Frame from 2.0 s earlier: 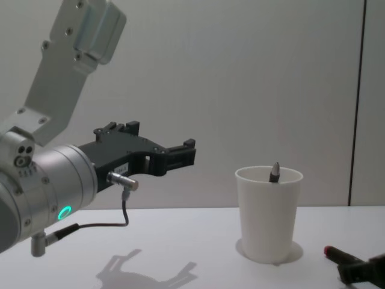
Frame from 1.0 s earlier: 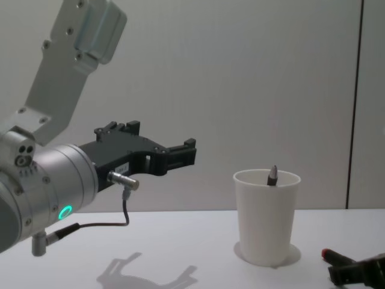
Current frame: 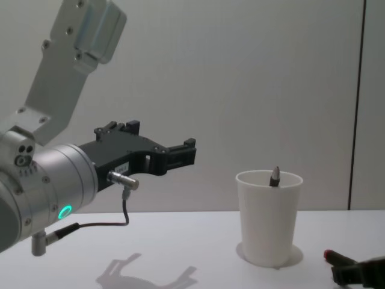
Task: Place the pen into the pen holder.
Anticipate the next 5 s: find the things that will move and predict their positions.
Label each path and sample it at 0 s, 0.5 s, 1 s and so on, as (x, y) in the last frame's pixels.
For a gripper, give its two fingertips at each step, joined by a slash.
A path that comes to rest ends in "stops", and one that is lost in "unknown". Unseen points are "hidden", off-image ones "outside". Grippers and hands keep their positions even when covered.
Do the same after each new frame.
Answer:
black marker with red ends: (365, 275) (365, 275) (365, 275) (365, 275) (365, 275) (366, 273) (364, 263) (363, 236) (368, 188) (374, 126) (353, 109)
right gripper: (336, 275)/(378, 266) (340, 272)/(374, 266) (345, 270)/(370, 266) (348, 269)/(366, 265) (350, 267)/(364, 263) (349, 264)/(363, 260) (345, 254)/(359, 250) (345, 224)/(360, 220) (350, 173)/(365, 169) (357, 112)/(372, 107) (336, 95)/(351, 90)

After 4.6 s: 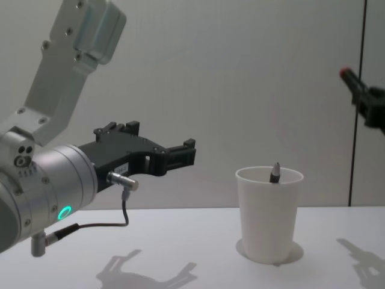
black marker with red ends: (375, 113) (347, 108) (320, 103) (292, 107) (276, 119) (265, 123) (261, 191) stops
black pen with silver tip: (269, 208) (269, 208) (269, 208) (269, 208) (269, 208) (269, 208) (256, 204) stops
right gripper: (358, 100)/(374, 95) (330, 94)/(346, 89) (303, 88)/(318, 83) (275, 93)/(289, 87) (260, 105)/(274, 100) (250, 109)/(263, 104) (236, 115)/(269, 103) (238, 115)/(285, 101) (265, 108)/(319, 99) (294, 110)/(349, 104) (310, 128)/(364, 121)

